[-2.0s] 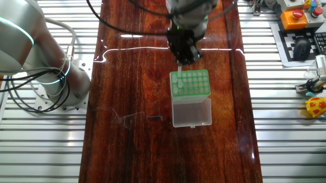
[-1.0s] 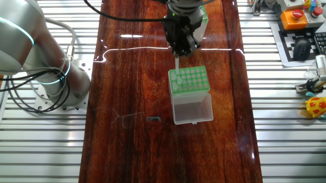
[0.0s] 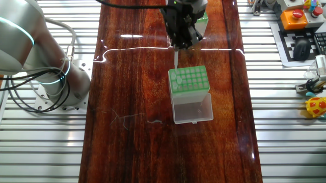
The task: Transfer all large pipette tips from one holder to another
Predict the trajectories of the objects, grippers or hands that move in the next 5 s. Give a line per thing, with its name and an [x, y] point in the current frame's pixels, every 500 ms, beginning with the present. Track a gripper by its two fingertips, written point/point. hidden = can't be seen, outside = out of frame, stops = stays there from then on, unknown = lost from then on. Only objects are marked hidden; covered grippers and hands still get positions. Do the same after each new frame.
large clear pipette tip: [176, 58] [178, 50] [180, 41] [182, 29] [181, 20] [182, 11] [180, 7] [181, 3] hidden hidden hidden
gripper: [175, 47]/[177, 49] [177, 47]/[178, 50] [178, 32]/[180, 35] [180, 9]/[181, 12] [181, 7]/[182, 10] outside outside outside outside outside outside

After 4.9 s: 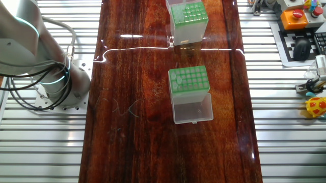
gripper: outside outside outside outside outside outside/[185, 4] outside/[182, 7] outside/[181, 8] outside/[182, 7] outside/[182, 7] [166, 9]/[169, 14]

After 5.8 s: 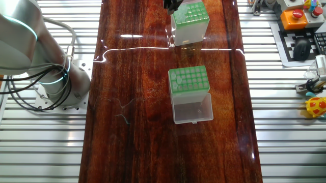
gripper: [167, 8]/[170, 14] [167, 8]/[170, 14] [167, 8]/[170, 14] outside/[164, 4] outside/[163, 4] outside/[164, 2] outside/[164, 3] outside/[164, 4] [163, 12]/[167, 20] [166, 17]/[170, 24] [168, 28]/[170, 36]

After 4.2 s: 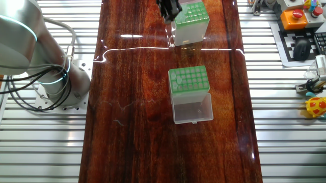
gripper: [165, 17]/[167, 22] [165, 16]/[169, 26] [170, 41]/[171, 46] [168, 41]/[172, 49] [172, 51]/[175, 59] [175, 62]/[179, 69] [175, 62]/[181, 73] [176, 78]/[183, 88] [176, 78]/[183, 89] [172, 76]/[177, 86] [171, 77]/[176, 87]

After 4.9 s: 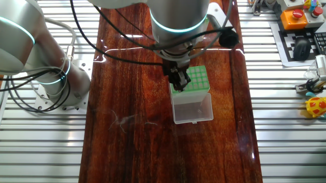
large clear pipette tip: [175, 89] hidden hidden hidden hidden hidden [175, 83] [175, 80] [174, 75] stops
gripper: [171, 76]/[176, 87] [171, 78]/[175, 85] [173, 83]/[177, 90] [171, 82]/[176, 92] [173, 85]/[175, 89] [175, 83]/[176, 85] [175, 73]/[176, 75] [172, 63]/[173, 66] [173, 59]/[174, 61] [177, 59]/[178, 62] [176, 60]/[178, 63]

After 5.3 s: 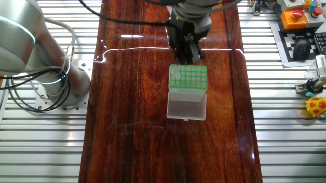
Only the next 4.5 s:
large clear pipette tip: [176, 73] [176, 44] [176, 41] [177, 31] [179, 13] [180, 11] [184, 7] hidden hidden hidden
gripper: [177, 59]/[179, 62] [177, 30]/[178, 33] [178, 25]/[179, 28] [179, 15]/[180, 18] outside outside outside stops

